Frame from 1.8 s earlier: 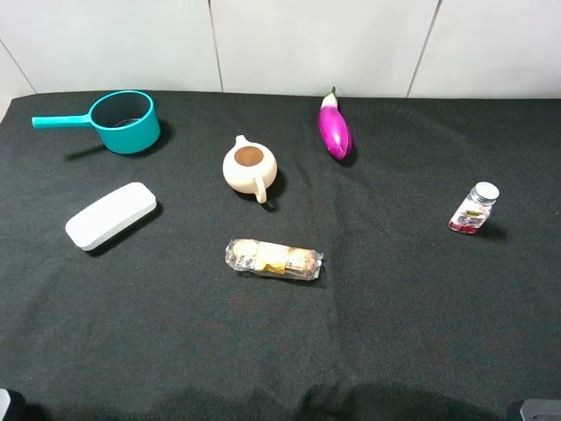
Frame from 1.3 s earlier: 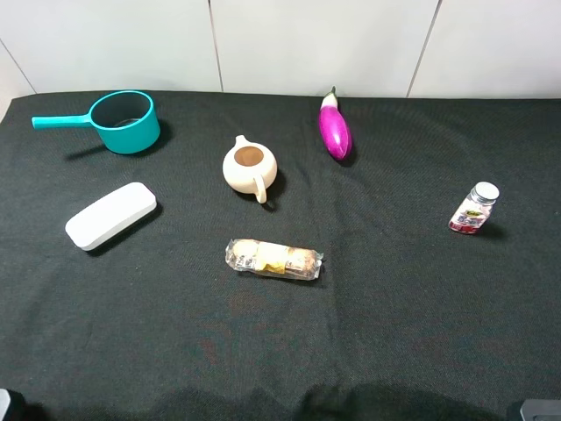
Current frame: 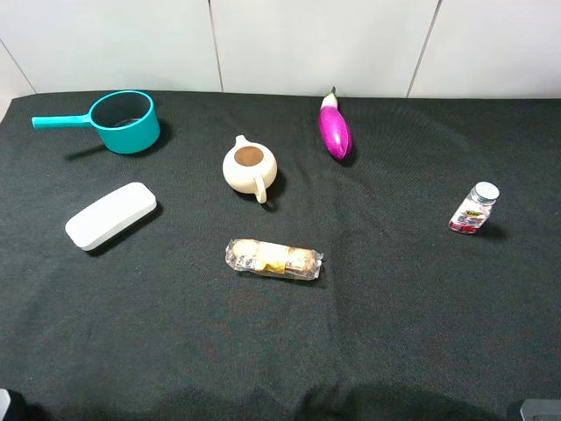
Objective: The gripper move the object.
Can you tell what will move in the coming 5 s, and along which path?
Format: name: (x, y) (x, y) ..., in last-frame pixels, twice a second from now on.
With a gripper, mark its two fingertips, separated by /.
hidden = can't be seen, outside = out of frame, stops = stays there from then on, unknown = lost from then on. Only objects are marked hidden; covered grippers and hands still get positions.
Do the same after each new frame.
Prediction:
black robot gripper: outside outside outside (19, 186)/(43, 227) (36, 183)/(60, 223) (57, 182)/(82, 221) (70, 187)/(96, 225) (85, 192)/(111, 228) (94, 196)/(120, 231) (98, 199)/(123, 234) (100, 203)/(125, 238)

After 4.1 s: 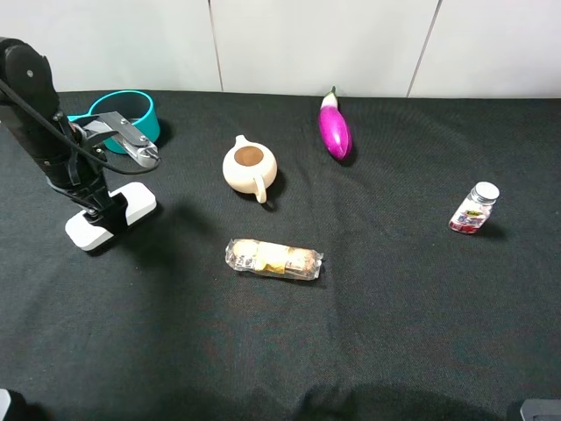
white rectangular case: (110, 216) (110, 216) (110, 216) (110, 216) (110, 215) (109, 215) (109, 215) (105, 207) (95, 187) (81, 167) (80, 135)
black robot gripper: (96, 196)/(121, 232) (98, 200)/(123, 235) (101, 203)/(125, 239) (102, 205)/(124, 237) (104, 207)/(123, 234) (105, 209)/(122, 231) (105, 209)/(122, 231) (101, 201)/(119, 222) (92, 181)/(113, 202) (78, 161)/(103, 183) (75, 129)/(104, 151)

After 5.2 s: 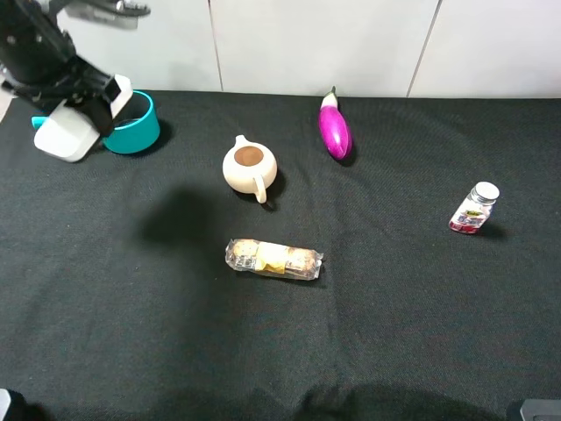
white rectangular case: (83, 118) (111, 79) (134, 88) (156, 97) (171, 109) (176, 121) (178, 132) (179, 136) stops
black robot gripper: (77, 113)/(109, 134) (99, 76)/(134, 93) (121, 86)/(155, 102) (143, 96)/(175, 110) (157, 109)/(188, 121) (162, 121)/(192, 133) (165, 132)/(193, 144) (166, 136)/(194, 147) stops

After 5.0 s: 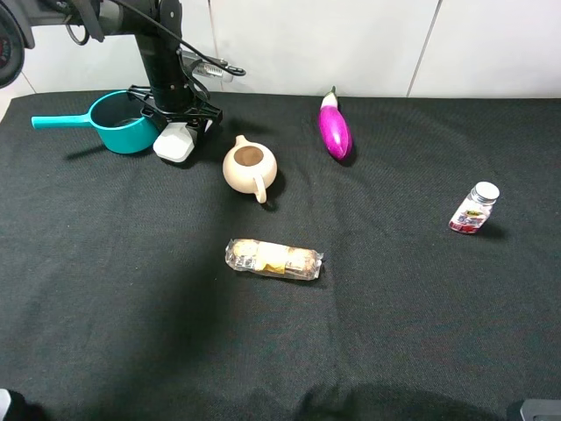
black robot gripper: (169, 136)/(198, 146) (168, 136)/(198, 146) (168, 137)/(197, 147) (163, 136)/(200, 148) (159, 135)/(203, 149) (156, 135)/(206, 150) (156, 135)/(206, 150) (153, 114)/(204, 129) (144, 72)/(200, 89) (104, 40)/(170, 61) (38, 30)/(118, 58)

